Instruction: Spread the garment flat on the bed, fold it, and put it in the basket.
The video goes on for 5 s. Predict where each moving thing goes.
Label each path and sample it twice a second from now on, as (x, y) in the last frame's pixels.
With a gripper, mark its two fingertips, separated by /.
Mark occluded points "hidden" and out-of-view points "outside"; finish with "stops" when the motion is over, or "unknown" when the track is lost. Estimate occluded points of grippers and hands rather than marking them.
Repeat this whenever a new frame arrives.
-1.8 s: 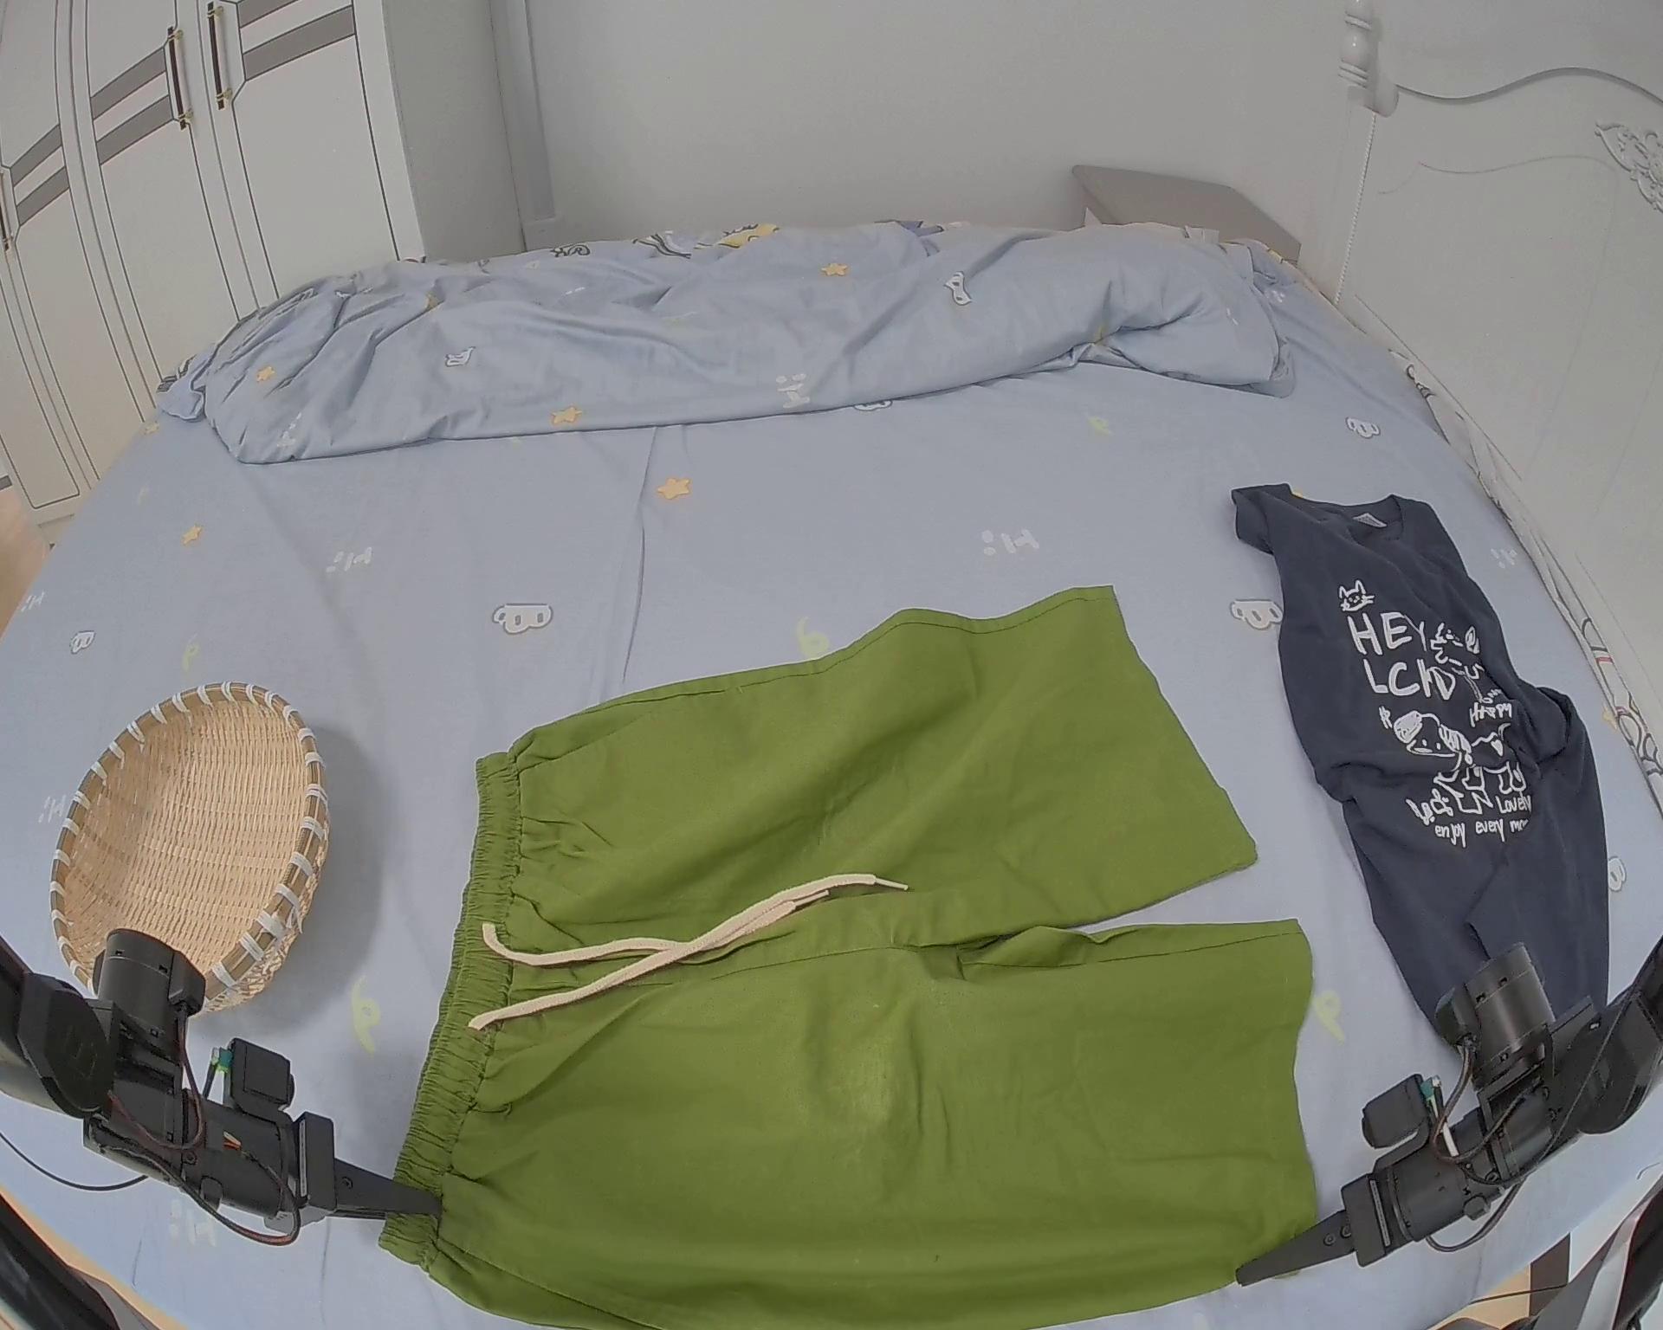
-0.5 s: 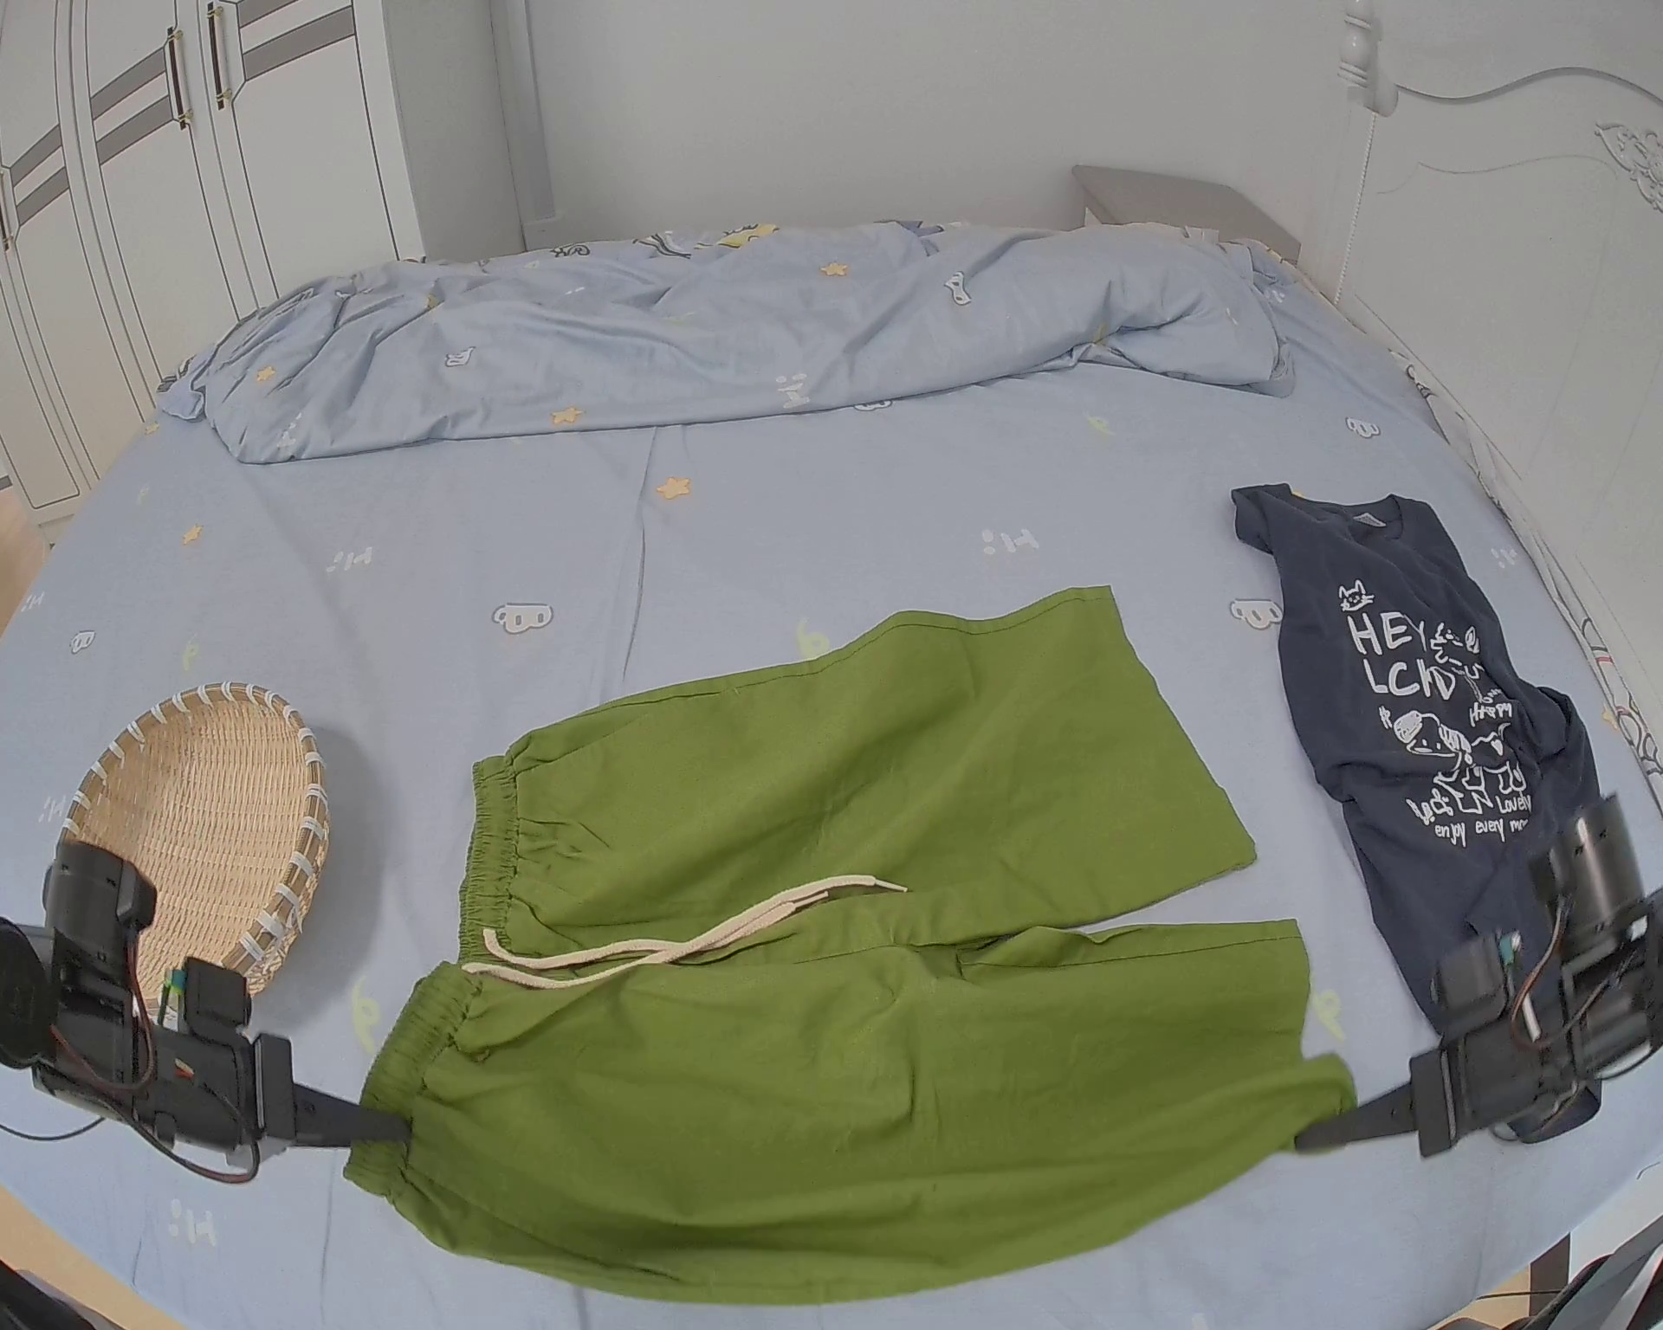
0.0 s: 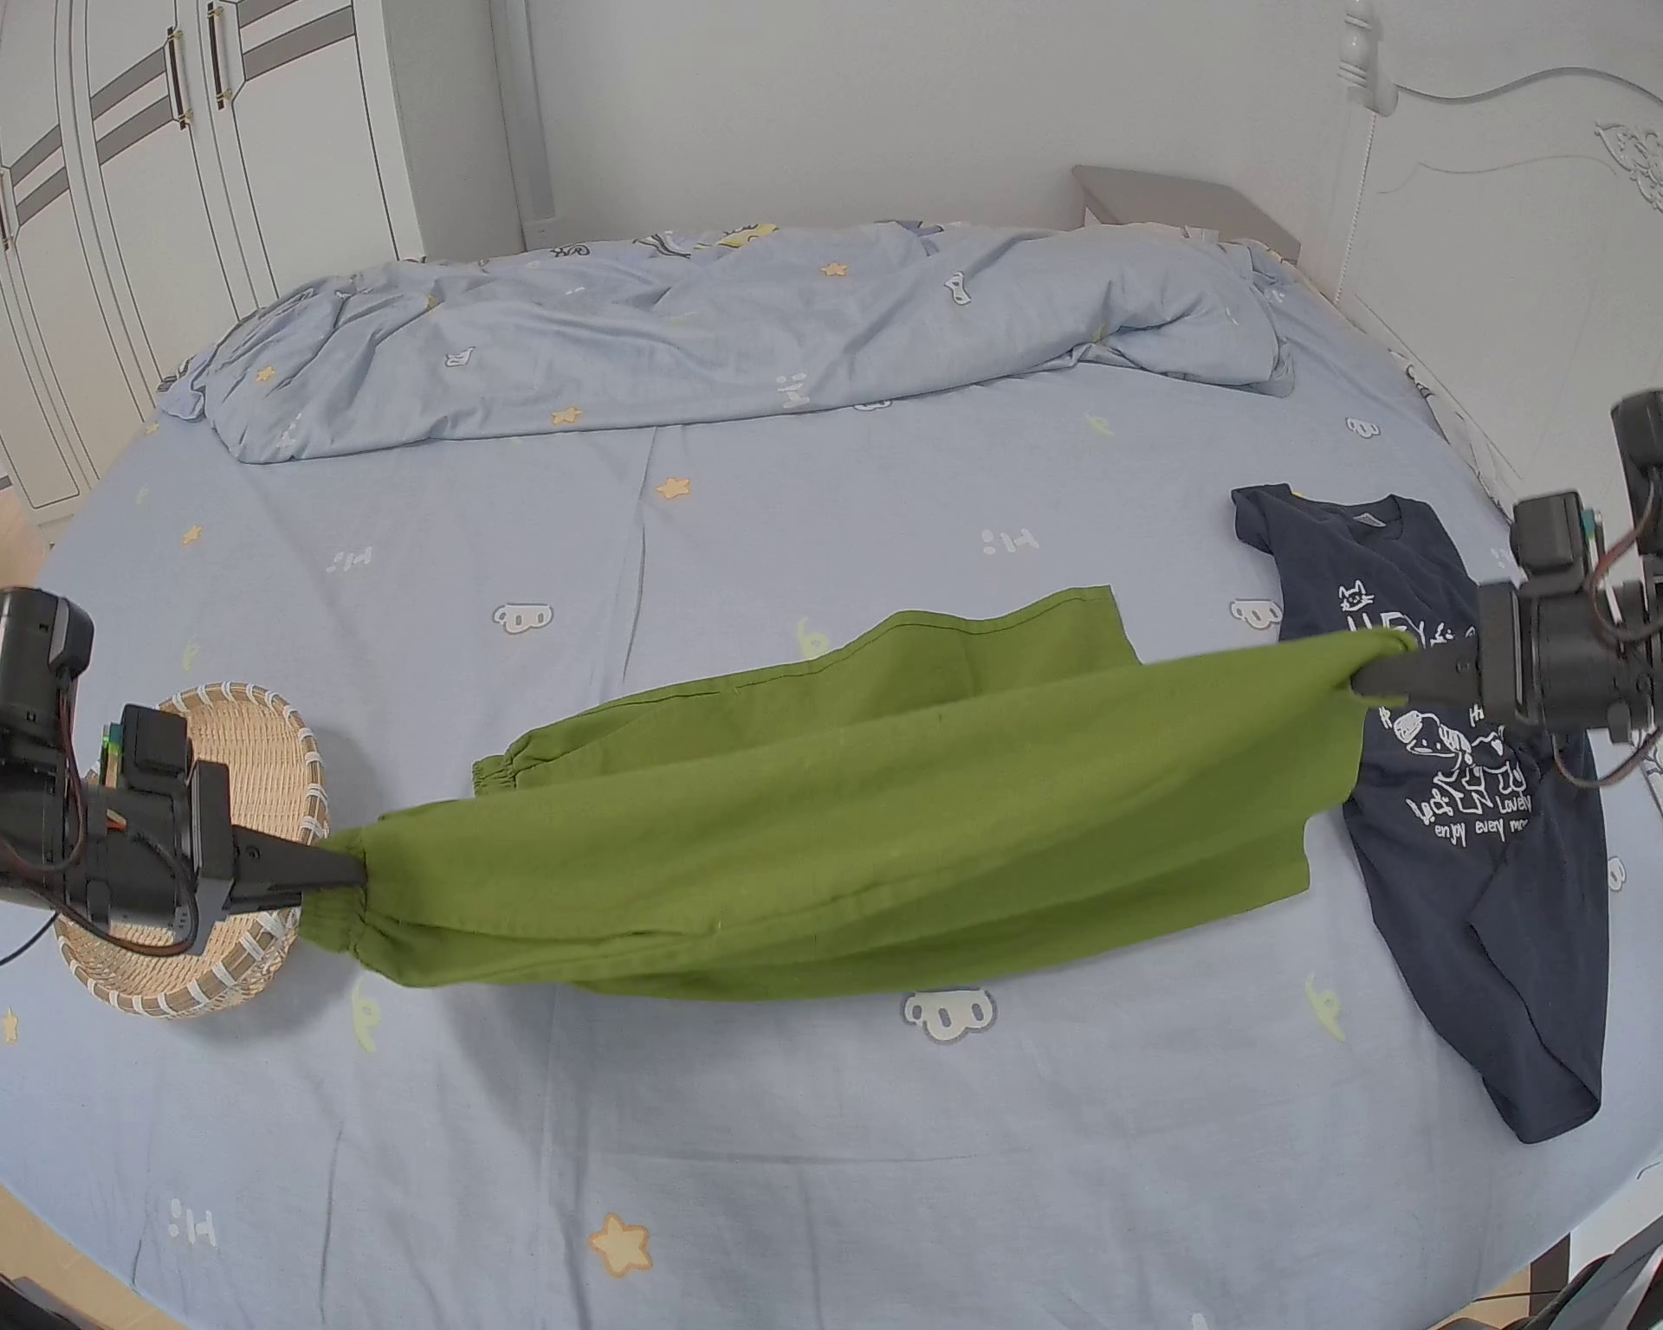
green shorts: (863, 821) (861, 788) (852, 780) (852, 784) (852, 784) (851, 785) (848, 786) stops
robot's left gripper: (353, 876)/(359, 869) (381, 772)/(387, 764) (416, 722)/(422, 714) (450, 735)/(457, 728) (449, 736)/(456, 728) (452, 739)/(458, 732) (461, 741)/(468, 733) (487, 769)/(554, 695) (535, 678)/(594, 585) (549, 679)/(608, 587) (474, 767)/(544, 698)
robot's right gripper: (1359, 681)/(1365, 684) (1269, 583)/(1276, 586) (1222, 570)/(1229, 573) (1193, 598)/(1201, 601) (1177, 598)/(1185, 601) (1166, 601)/(1173, 603) (1159, 614)/(1167, 616) (1112, 618)/(1203, 640) (1114, 631)/(1206, 652) (1131, 636)/(1221, 662) (1208, 629)/(1280, 675)

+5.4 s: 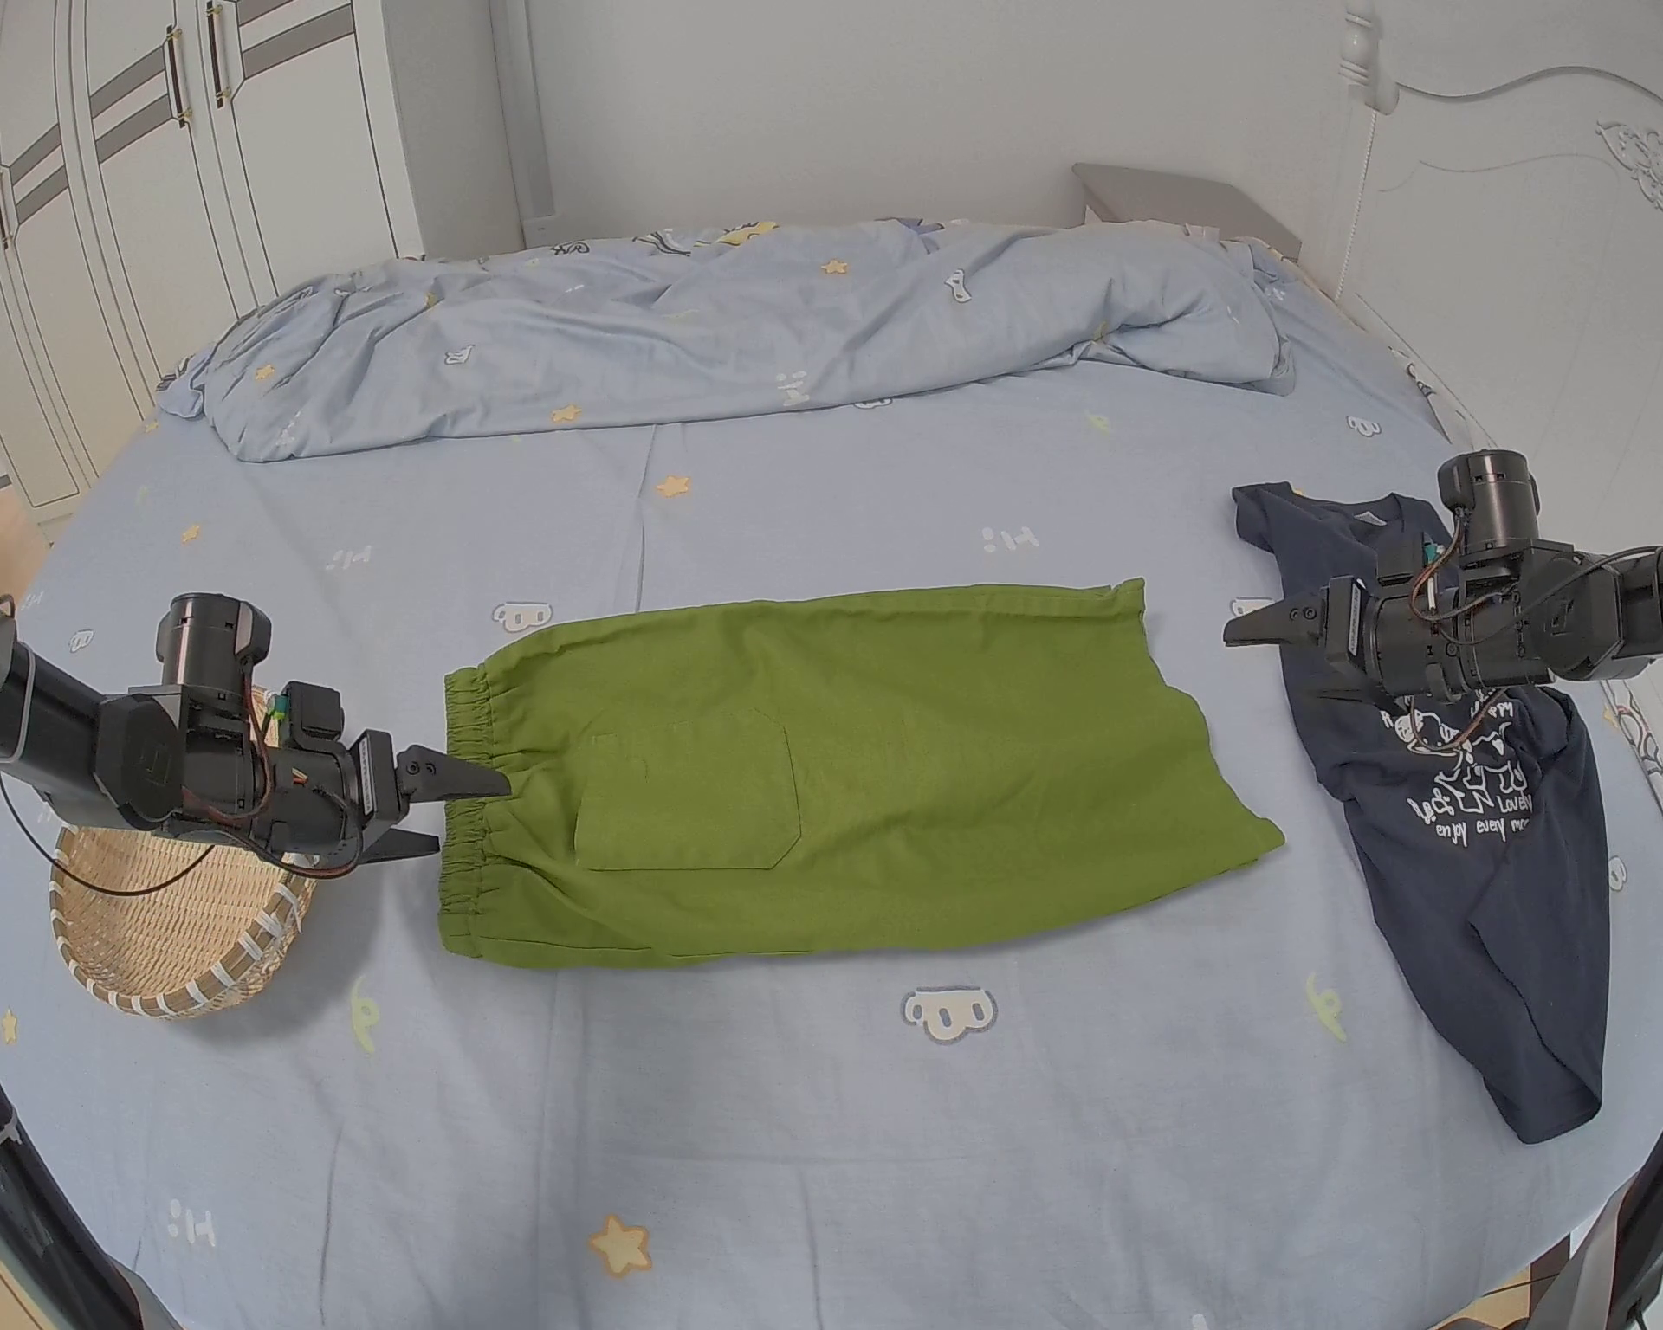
green shorts: (839, 777) (839, 777) (839, 777) (835, 773) (822, 765) (819, 764) (819, 764) (819, 766) (819, 767) (817, 816) (813, 951)
robot's left gripper: (438, 833)/(506, 784) (486, 858)/(553, 808) (516, 857)/(565, 793) (533, 820)/(540, 810) (507, 786)/(514, 776) (503, 782)/(509, 771) (503, 782)/(510, 771) (505, 785)/(512, 775) (506, 787)/(513, 777) (500, 819)/(508, 807) (443, 969)/(451, 960)
robot's right gripper: (1230, 636)/(1299, 685) (1228, 639)/(1297, 688) (1232, 637)/(1302, 686) (1228, 650)/(1298, 698) (1221, 719)/(1292, 769) (1194, 755)/(1257, 806) (1170, 783)/(1220, 839) (1173, 791)/(1208, 846) (1195, 816)/(1199, 822) (1225, 845)/(1232, 851) (1255, 1048)/(1262, 1050)

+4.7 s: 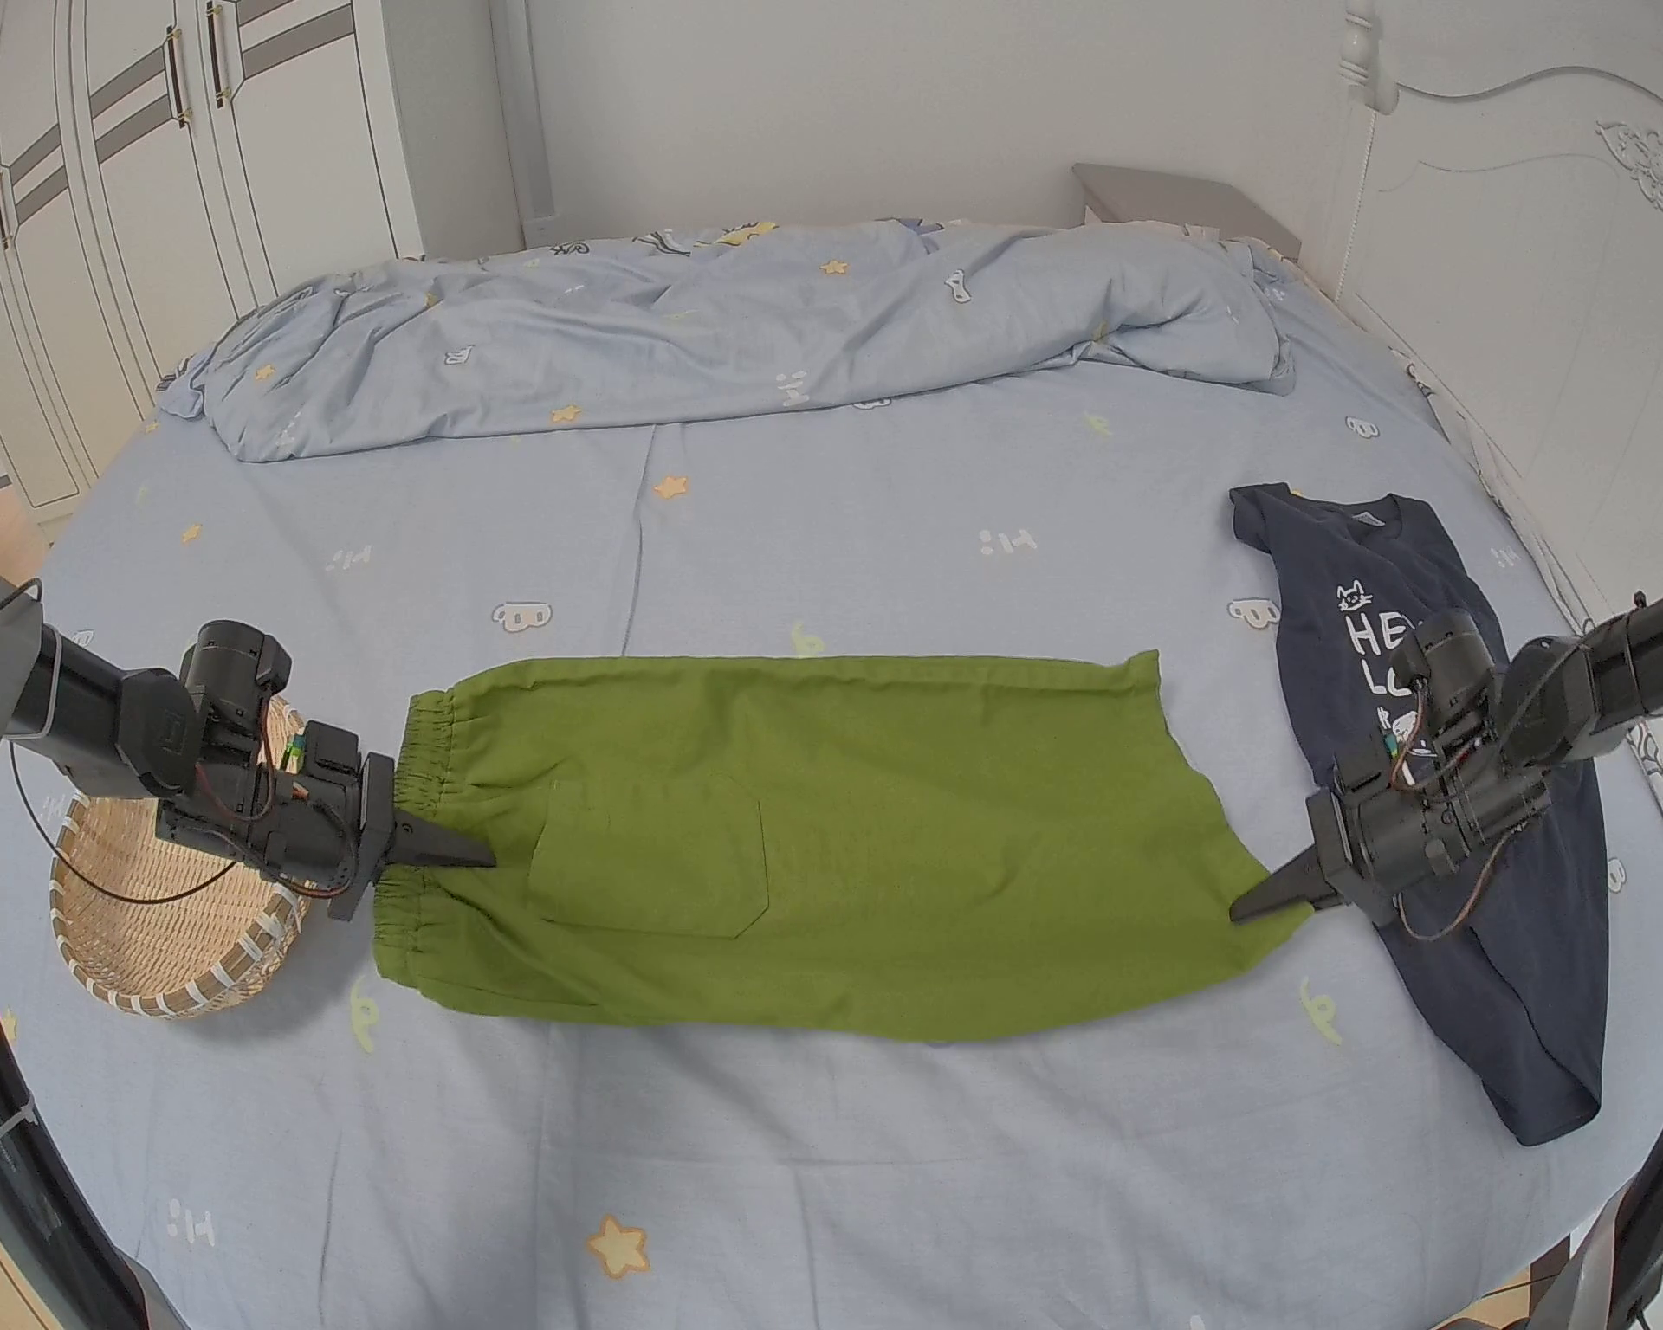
green shorts: (816, 847) (812, 1020) (800, 1067) (754, 1070) (706, 1055) (690, 1051) (760, 1062) (871, 1067) (897, 1079) (924, 1090) (946, 1099)
robot's left gripper: (483, 865)/(490, 854) (429, 1045)/(437, 1036) (419, 1079)/(428, 1071) (378, 1067)/(388, 1062) (331, 1039)/(341, 1033) (292, 961)/(306, 954) (496, 990)/(520, 985) (818, 1003)/(850, 1000) (981, 997)/(1013, 989) (955, 1007)/(1146, 942) (808, 1027)/(989, 955)
robot's right gripper: (1237, 911)/(1244, 915) (1269, 1123)/(1277, 1124) (1256, 1165)/(1270, 1163) (1219, 1183)/(1288, 1176) (1221, 1181)/(1289, 1175) (1219, 1179)/(1287, 1173) (1219, 1179)/(1286, 1172) (1217, 1177)/(1285, 1170) (1217, 1179)/(1285, 1171) (1218, 1178)/(1286, 1170) (1248, 1079)/(1310, 1082)

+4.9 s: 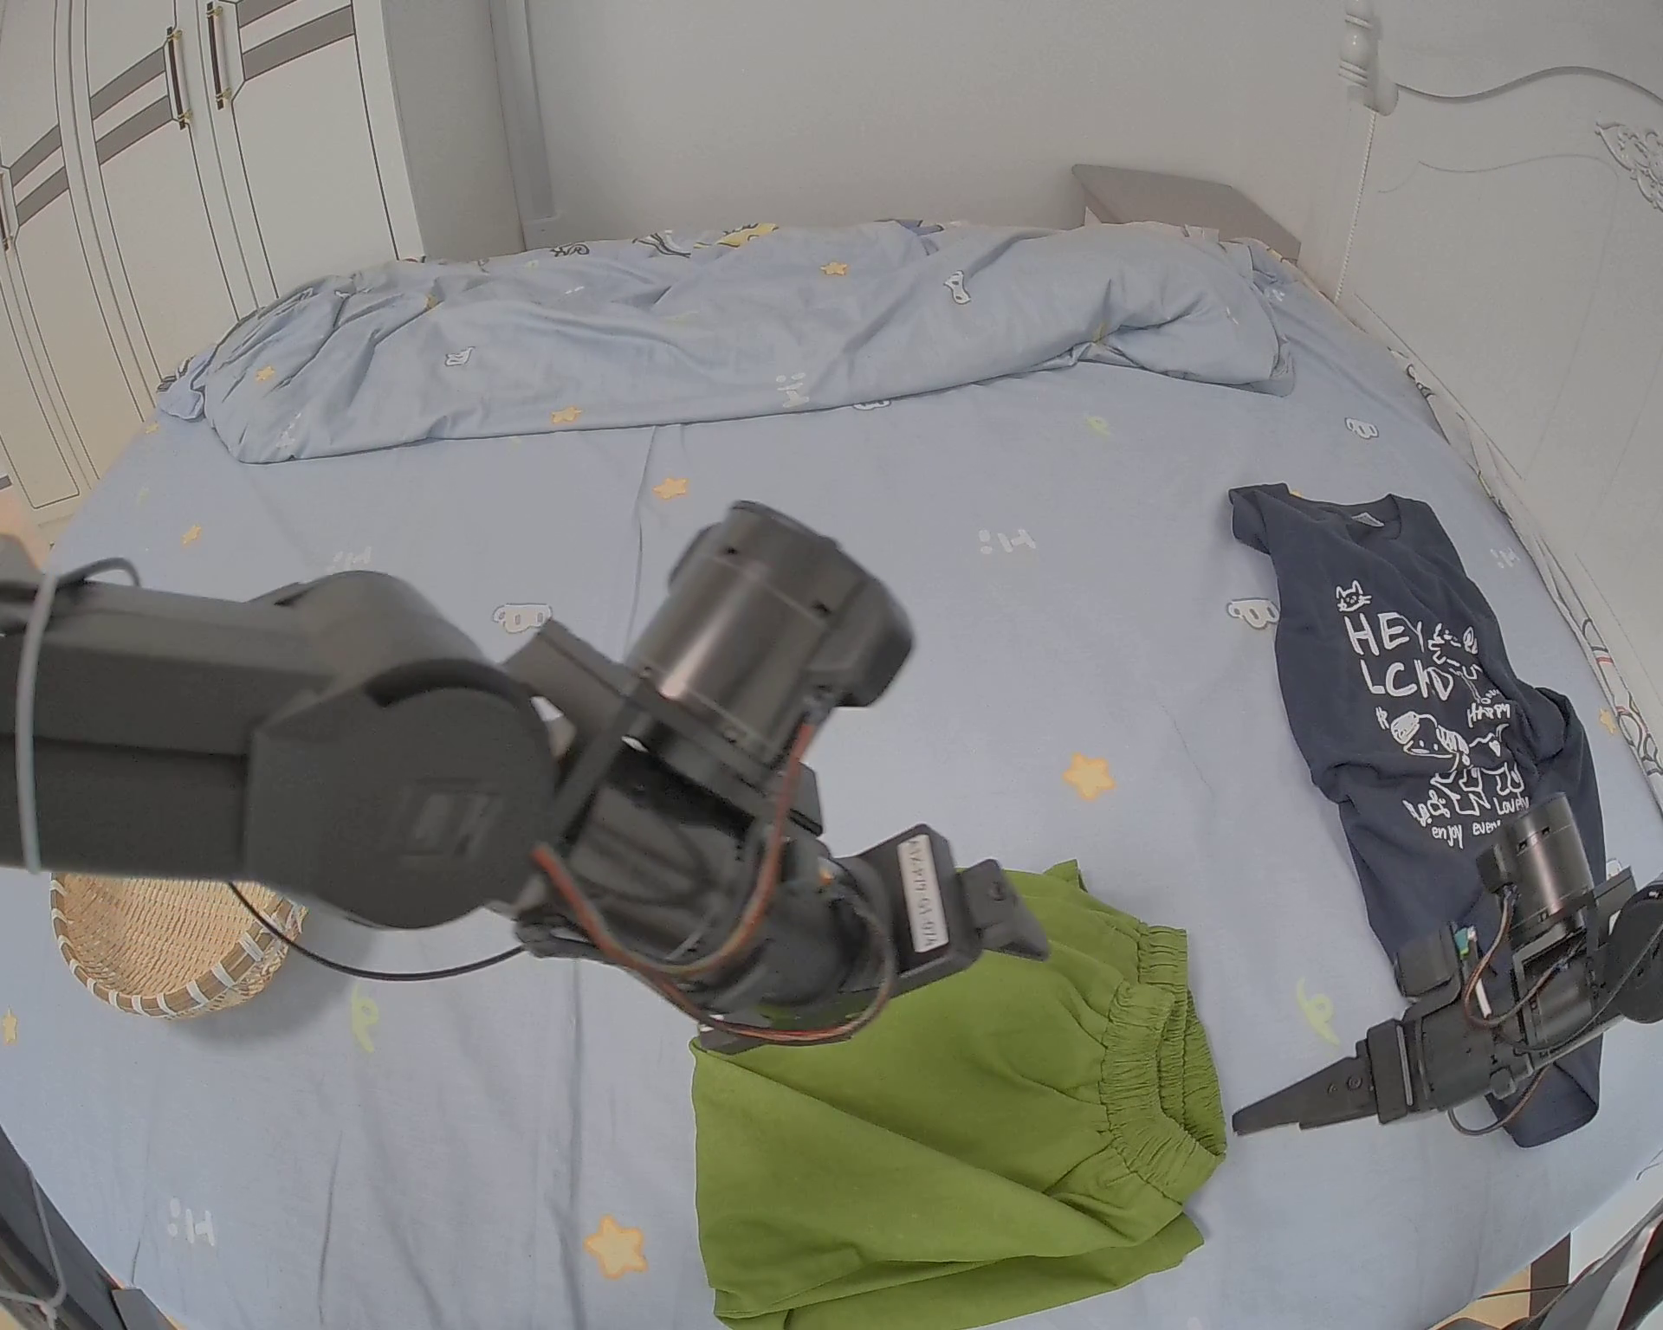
green shorts: (946, 1099) (946, 1099) (946, 1099) (939, 1096) (928, 1091) (917, 1087) (790, 1055) (665, 1014) (659, 1008) (698, 1029) (611, 909)
robot's left gripper: (857, 1015)/(1045, 943) (687, 1037)/(809, 1001) (678, 1072)/(788, 1051) (757, 1079)/(868, 1067) (799, 1098)/(903, 1089) (825, 1109)/(840, 1108) (695, 1053)/(711, 1050) (575, 955)/(591, 952) (598, 972)/(615, 970) (632, 1012)/(650, 1012) (673, 952)/(695, 961)
robot's right gripper: (1236, 1129)/(1301, 1125) (1216, 941)/(1269, 954) (1054, 1136)/(1126, 1111) (1102, 1249)/(1175, 1219) (1108, 1238)/(1176, 1216) (1113, 1147)/(1179, 1140) (1149, 877)/(1209, 914) (1180, 859)/(1238, 900) stops

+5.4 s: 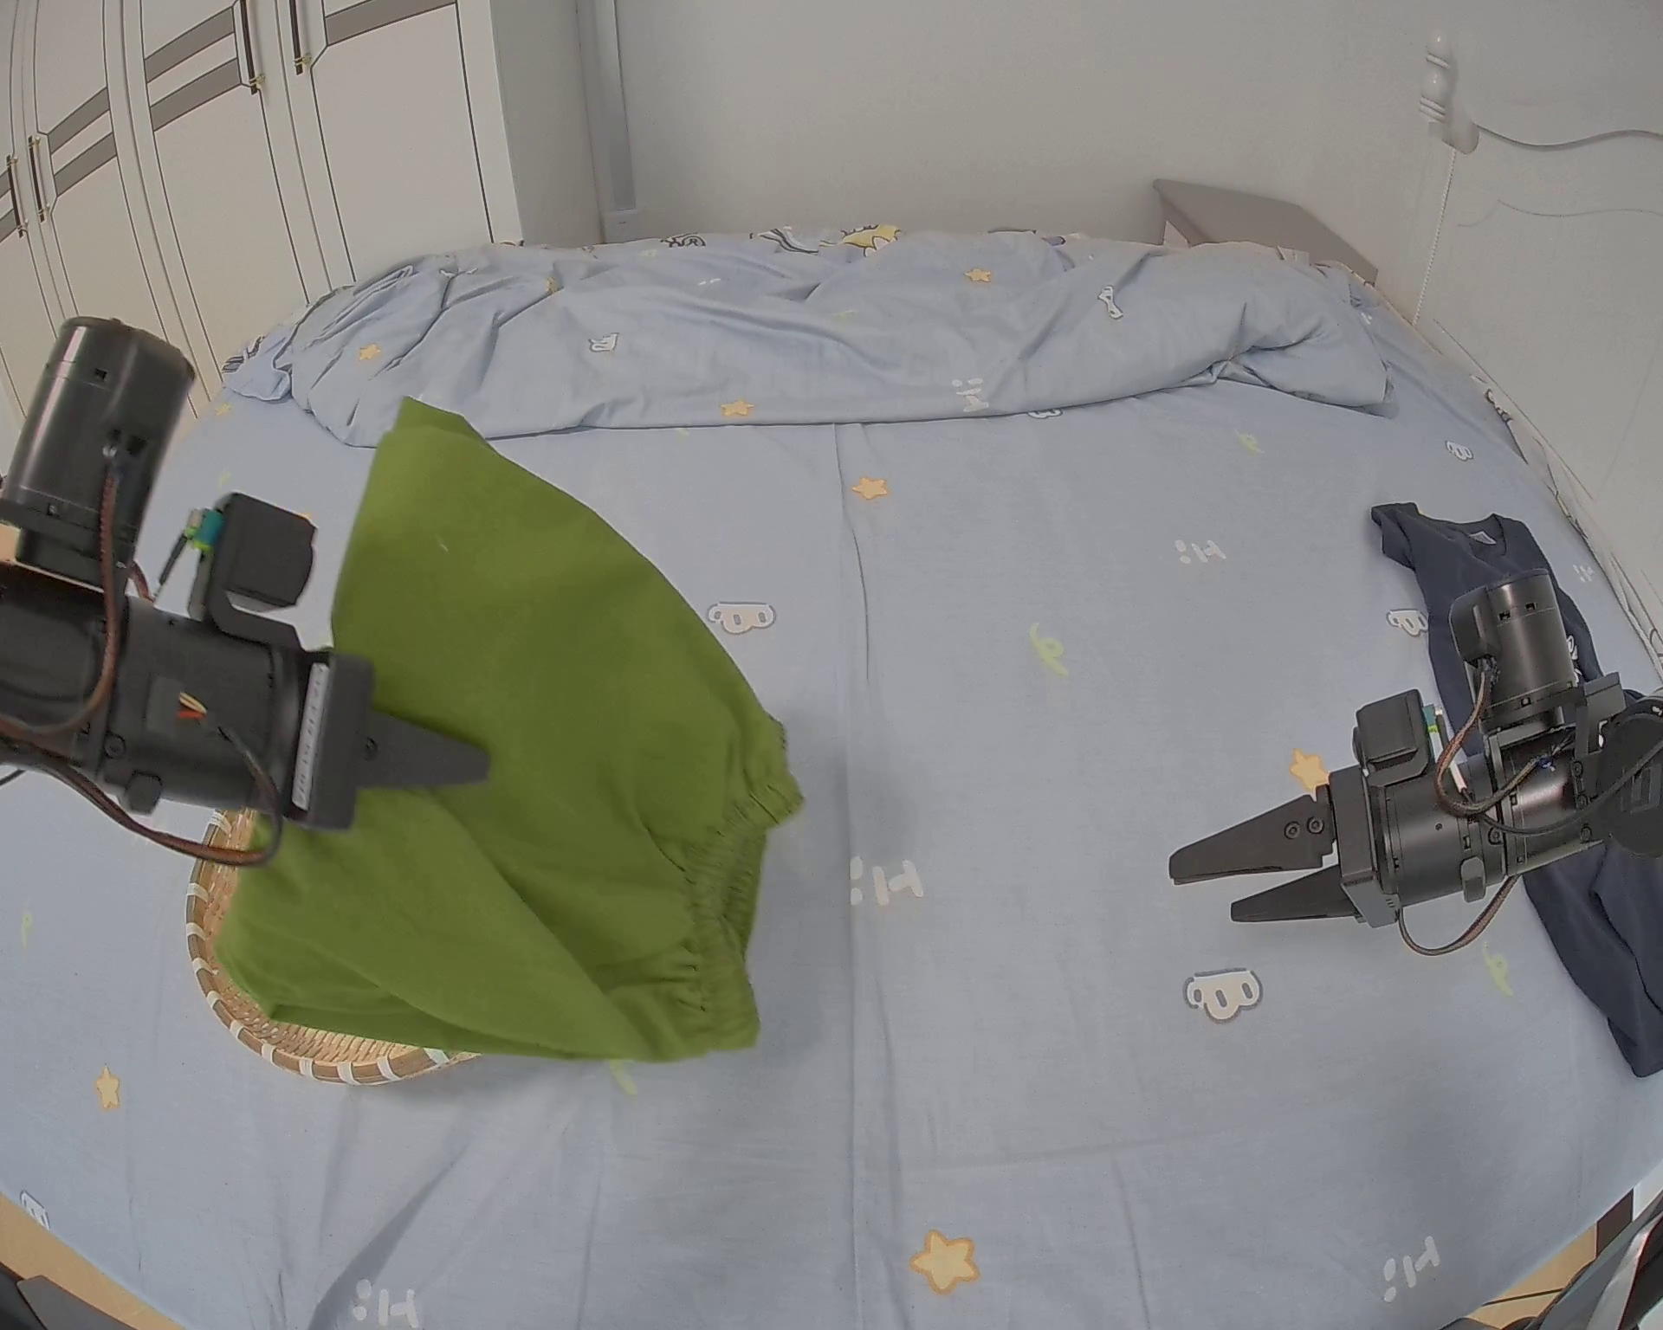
green shorts: (515, 784) (403, 784) (425, 862) (386, 863) stops
robot's left gripper: (465, 751)/(483, 753) (306, 669)/(322, 666) (318, 841)/(331, 839) (289, 871)/(303, 870) (281, 868)/(332, 864) (217, 788)/(324, 774) (128, 814)/(238, 826) (57, 1038)/(167, 1107) (114, 1177)/(243, 1269) (72, 1110)/(195, 1187) (72, 1110)/(191, 1177)
robot's right gripper: (1176, 870)/(1235, 910) (1175, 871)/(1234, 910) (1174, 876)/(1234, 915) (1176, 878)/(1235, 917) (1176, 880)/(1235, 919) (1177, 879)/(1237, 916) (1320, 899)/(1406, 871) (1566, 1074)/(1636, 992) (1594, 1172)/outside (1573, 1077)/(1658, 1015) (1536, 1118)/(1631, 1057)

